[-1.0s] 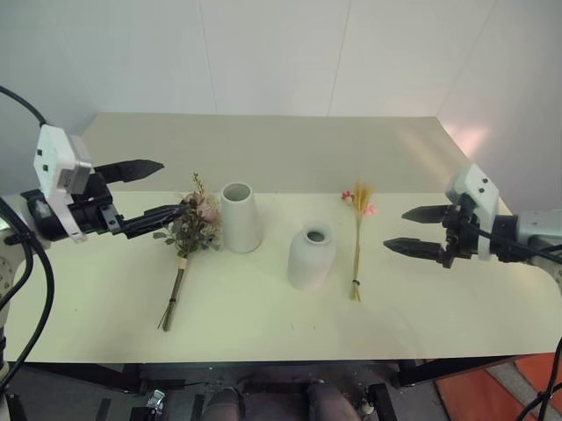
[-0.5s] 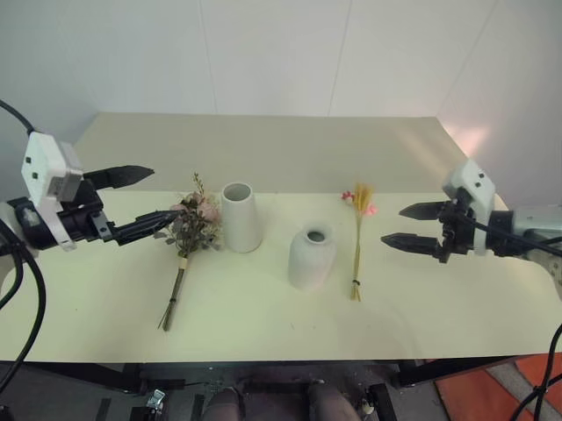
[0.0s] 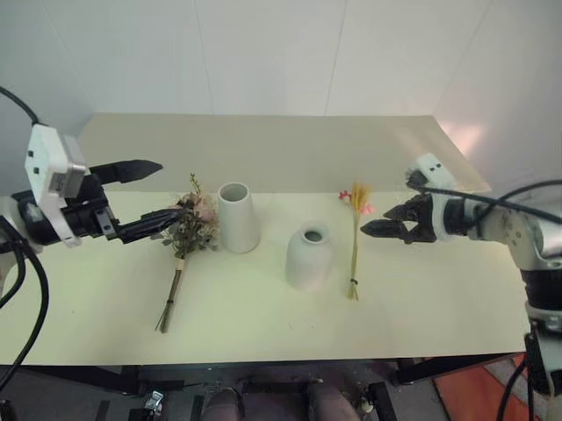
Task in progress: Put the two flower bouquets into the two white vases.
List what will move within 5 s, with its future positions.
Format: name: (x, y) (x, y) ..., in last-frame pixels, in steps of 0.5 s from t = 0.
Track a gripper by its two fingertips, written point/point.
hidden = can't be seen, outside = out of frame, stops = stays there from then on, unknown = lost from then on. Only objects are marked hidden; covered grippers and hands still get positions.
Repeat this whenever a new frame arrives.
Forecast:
yellow wheat bouquet with red flowers: (356, 235) (354, 235) (353, 233) (363, 200) (401, 82) (375, 81) (355, 91) (335, 101) (304, 168) stops
left gripper: (163, 167)/(188, 210) (200, 166)/(219, 212) (221, 167)/(237, 213) (220, 167)/(236, 213) (223, 173)/(237, 217) (239, 187)/(243, 231) (238, 191)/(241, 236) (237, 195)/(239, 240) (236, 196)/(238, 239) (191, 203)/(208, 235) (176, 217)/(191, 240)
right gripper: (383, 215)/(360, 229) (370, 218)/(350, 233) (358, 221)/(343, 236) (357, 198)/(359, 208) (389, 105)/(386, 110) (362, 87)/(359, 91) (340, 112)/(336, 115) (317, 137)/(313, 139) (308, 183)/(300, 190) (361, 201)/(344, 232) (369, 198)/(358, 231)

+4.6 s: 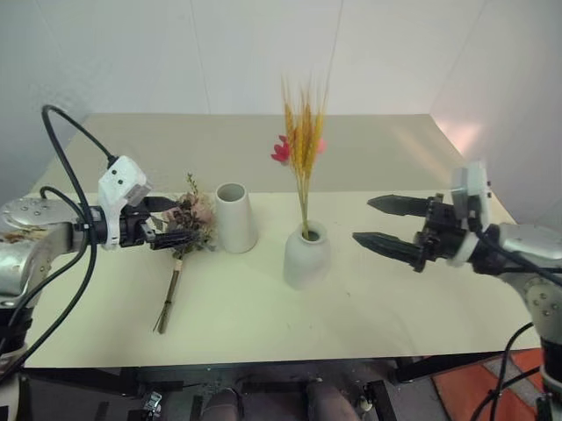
pink rose bouquet with green leaves: (180, 247) (177, 245) (175, 243) (161, 191) (166, 57) (219, 47) (242, 89) (247, 118) (250, 140) stops
left gripper: (180, 204)/(199, 234) (175, 220)/(189, 242) (170, 236)/(178, 249) (156, 204)/(162, 211) (171, 85)/(180, 88) (226, 68)/(235, 71) (247, 123)/(255, 127) (209, 147)/(231, 160) (175, 167)/(209, 189) (164, 168)/(195, 201) (168, 174)/(194, 208)
right gripper: (367, 203)/(352, 234) (370, 197)/(360, 230) (372, 192)/(367, 225) (376, 189)/(372, 222) (379, 185)/(374, 216) (380, 185)/(372, 217) (386, 185)/(377, 217) (385, 189)/(376, 220) (383, 193)/(375, 223) (385, 196)/(377, 227) (400, 200)/(391, 230)

